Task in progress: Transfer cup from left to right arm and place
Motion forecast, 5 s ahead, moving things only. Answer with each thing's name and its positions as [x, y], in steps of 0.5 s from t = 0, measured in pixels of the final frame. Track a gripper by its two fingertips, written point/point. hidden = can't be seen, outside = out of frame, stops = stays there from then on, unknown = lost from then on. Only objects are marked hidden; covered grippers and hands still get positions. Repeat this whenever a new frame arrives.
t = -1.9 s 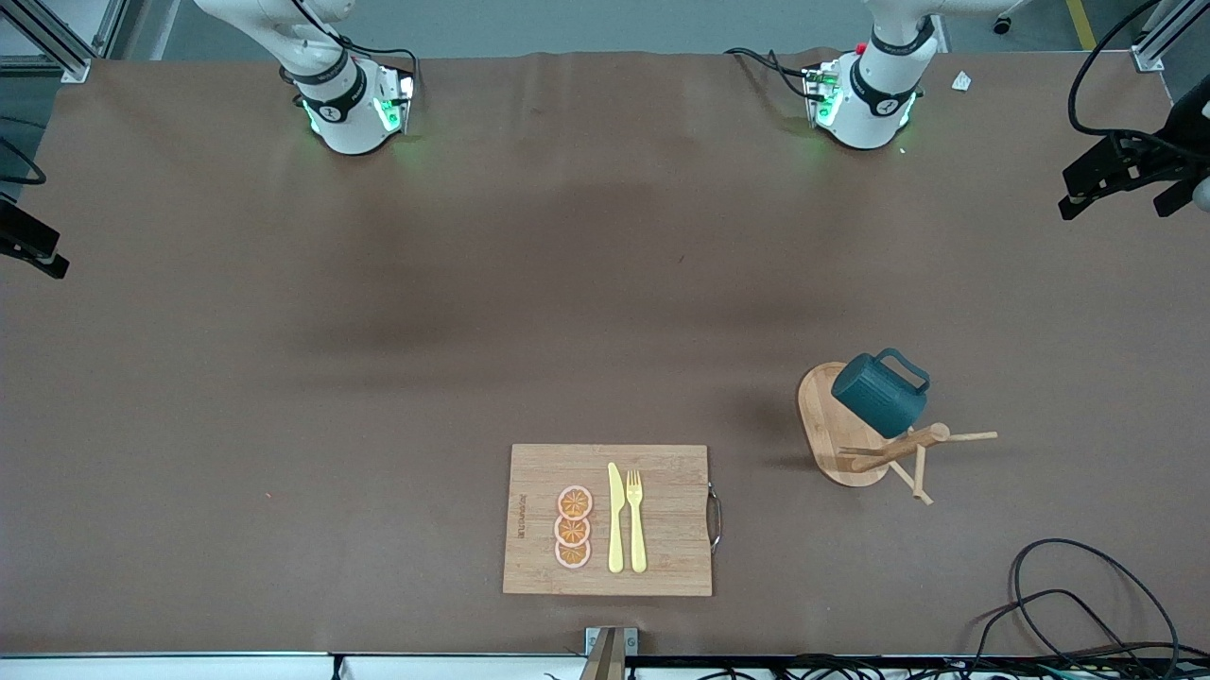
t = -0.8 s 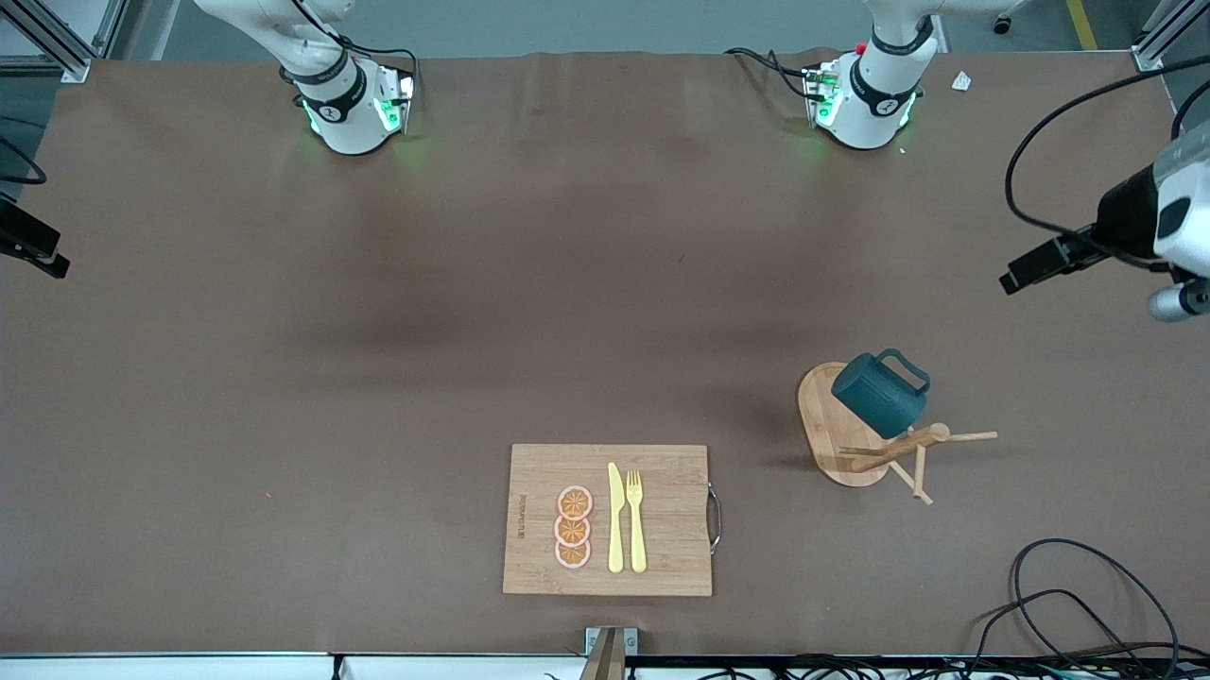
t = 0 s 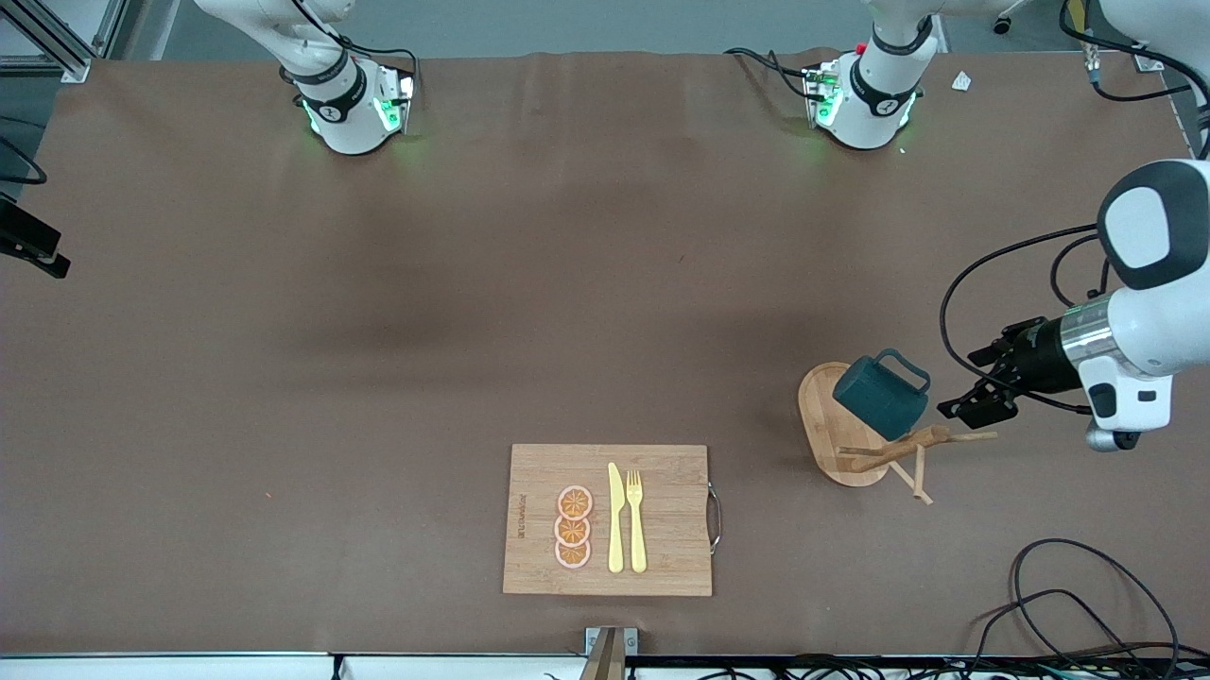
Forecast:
dark teal mug: [879, 393] [879, 393] [879, 393] [879, 393] [877, 393] [869, 392] [846, 374] [798, 343] [722, 326] [639, 307] [599, 303]
robot's left gripper: [944, 410]/[971, 363] [918, 421]/[941, 374] [902, 422]/[924, 377] [890, 427]/[911, 383] [884, 430]/[904, 388] [881, 430]/[896, 393] [862, 408]/[877, 366] [810, 378]/[827, 335] [731, 360]/[755, 321] [637, 332]/[671, 301] [572, 308]/[612, 290]

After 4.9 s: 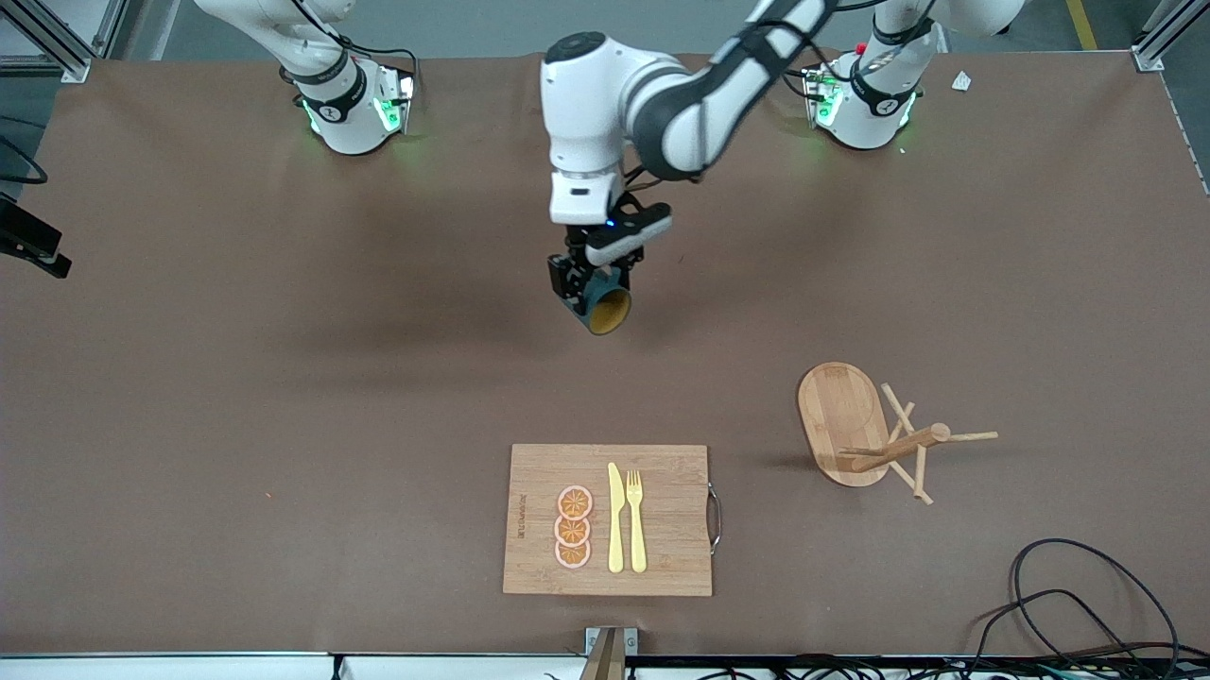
dark teal mug: [601, 302] [589, 308] [579, 296] [573, 282] stops
robot's left gripper: [581, 310]/[620, 289] [561, 310]/[602, 301] [556, 304]/[598, 298] [554, 281]/[595, 275] [542, 276]/[590, 263] [537, 255]/[590, 236] [574, 266]/[636, 246] [628, 297]/[696, 281] [703, 335]/[771, 319] [838, 347]/[910, 335] [935, 311]/[1014, 307]
robot's right gripper: outside/[64, 271] outside/[64, 270] outside/[63, 270] outside/[63, 270] outside/[63, 270] outside/[66, 271] [29, 264]/[106, 264] [129, 272]/[199, 279] [190, 287]/[256, 295] [308, 291]/[369, 303] [411, 278]/[466, 294]

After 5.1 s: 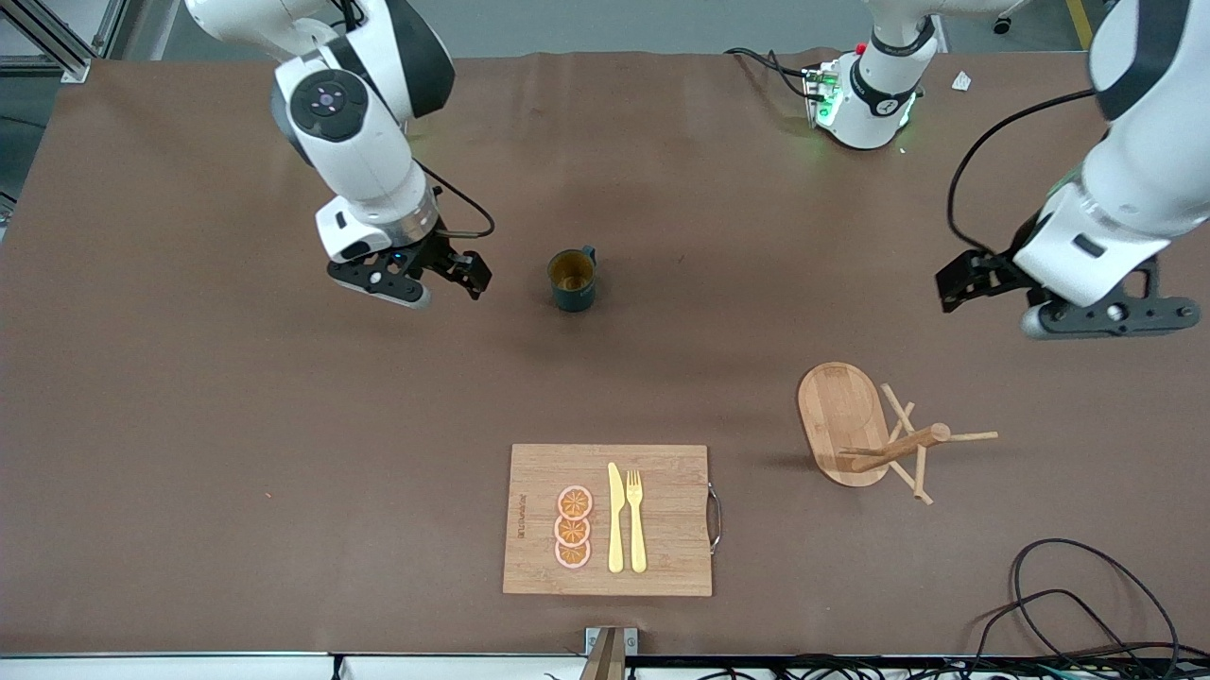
robot's left gripper: [945, 306]/[1024, 303] [1017, 233]/[1100, 231] [1016, 230]/[1098, 228] [1020, 249]/[1101, 246] [1027, 258]/[1109, 255] stops
robot's right gripper: [418, 278]/[472, 294] [469, 273]/[518, 289] [506, 275]/[553, 289] [519, 280]/[564, 296] [526, 277]/[571, 292] [521, 278]/[566, 293] [514, 274]/[559, 289] [521, 264]/[567, 277] [510, 257]/[557, 272] [519, 247]/[567, 259] [538, 245]/[584, 256]

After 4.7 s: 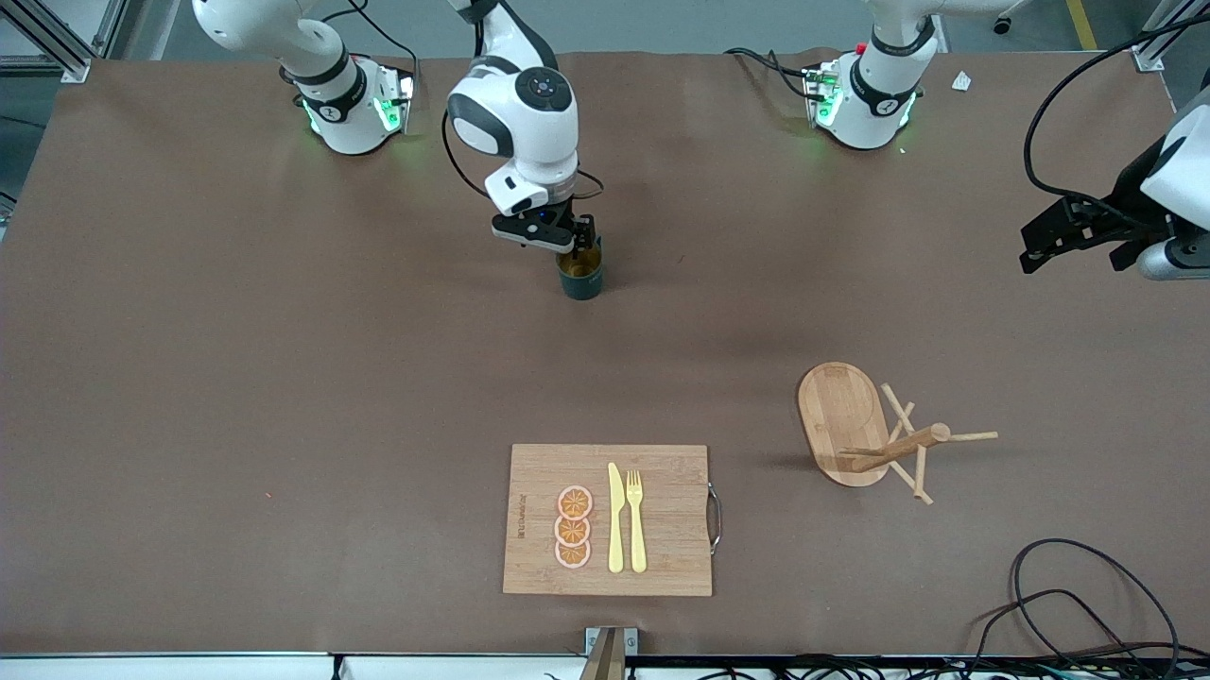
dark teal mug: [580, 268] [583, 267] [585, 267] [573, 271] [536, 284] [452, 299] [329, 317] [259, 337] [211, 344] [216, 347] [234, 354]
robot's right gripper: [525, 244]/[572, 255] [543, 250]/[588, 259] [553, 261]/[584, 269] [567, 267]/[569, 267] [534, 284]/[537, 284] [430, 299]/[433, 299] [307, 328]/[310, 327] [234, 355]/[237, 353] [192, 362]/[194, 360] [190, 366]/[192, 364] [216, 374]/[218, 372]

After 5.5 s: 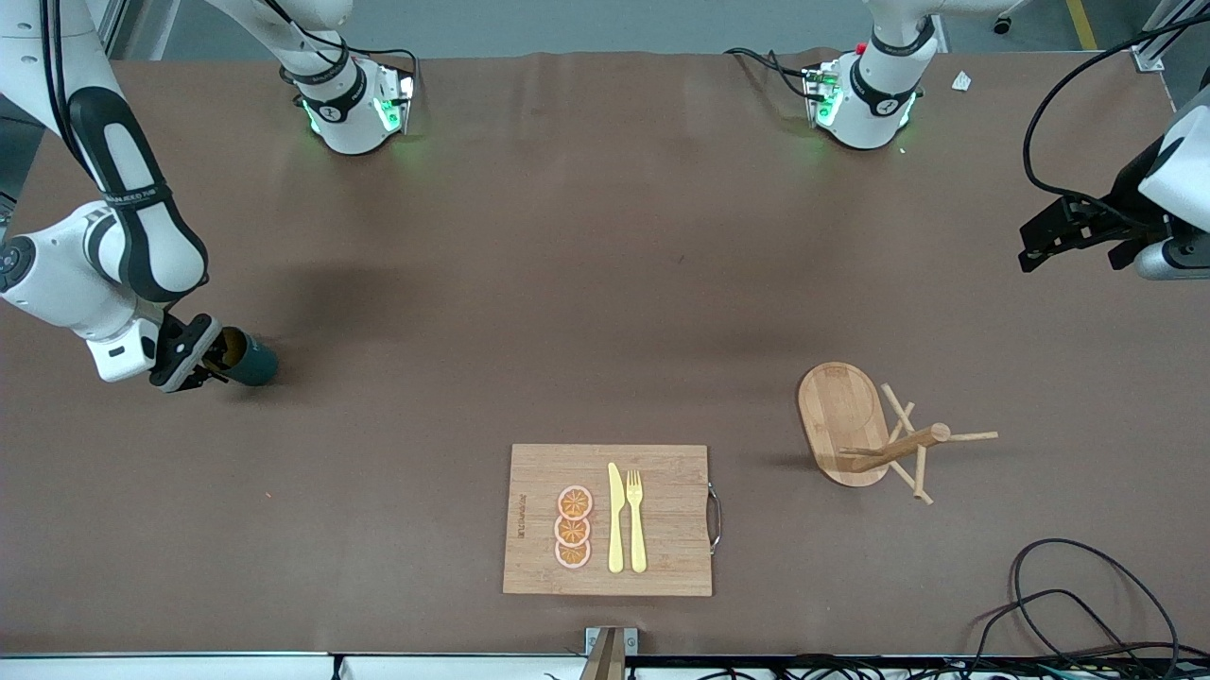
robot's right gripper: [221, 377]/[226, 371] [214, 388]/[234, 358] [204, 386]/[224, 351] [103, 377]/[142, 329] [88, 334]/[156, 312] [97, 322]/[170, 314] [108, 304]/[179, 297] [82, 286]/[156, 281] [13, 250]/[97, 250] [13, 246]/[97, 247] [22, 247]/[105, 248]

